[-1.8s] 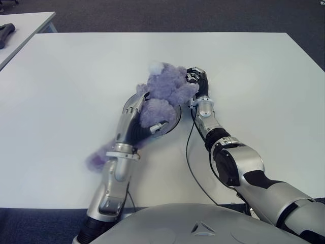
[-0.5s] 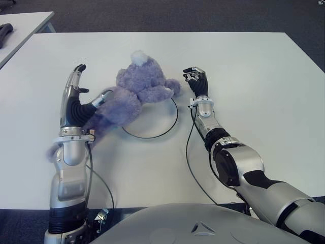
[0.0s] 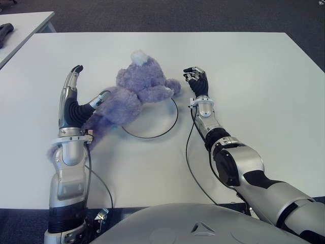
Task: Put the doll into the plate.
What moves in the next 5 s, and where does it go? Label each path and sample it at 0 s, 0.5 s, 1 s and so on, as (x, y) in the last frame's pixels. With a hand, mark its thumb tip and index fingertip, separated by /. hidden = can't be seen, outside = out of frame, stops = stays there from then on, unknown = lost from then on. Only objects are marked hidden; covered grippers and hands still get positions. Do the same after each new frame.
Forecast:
left robot hand: (110, 92)/(82, 67) (110, 92)/(82, 67) (108, 91)/(80, 67) (104, 90)/(76, 65) (96, 83)/(66, 59) (87, 77)/(57, 53) (85, 74)/(59, 53) (80, 66)/(59, 50) (79, 62)/(62, 49) (98, 67)/(84, 55) (119, 79)/(108, 67)

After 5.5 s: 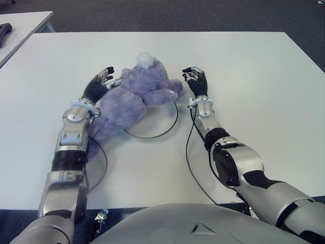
purple plush rabbit doll: (131, 103) (137, 110) (139, 113) (139, 113) (139, 114) (137, 113) (135, 112) (135, 112) (135, 112) (136, 111) (138, 109)
left robot hand: (122, 81)/(113, 68) (133, 89)/(124, 73) (137, 95)/(127, 77) (137, 98)/(127, 79) (138, 101)/(127, 81) (132, 99)/(122, 81) (112, 87)/(103, 69) (81, 71)/(72, 53) (74, 69)/(65, 55) (83, 69)/(74, 61) (95, 70)/(87, 65)

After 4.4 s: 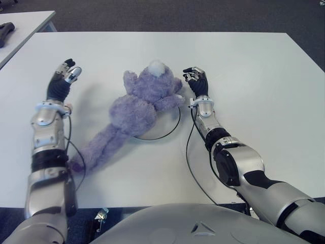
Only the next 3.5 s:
purple plush rabbit doll: (136, 111) (138, 110) (141, 108) (143, 107) (145, 106) stops
left robot hand: (80, 69)/(72, 60) (93, 70)/(85, 64) (105, 70)/(96, 65) (108, 68)/(100, 63) (111, 67)/(104, 62) (116, 68)/(109, 62) (115, 68)/(108, 62) (116, 69)/(105, 62)

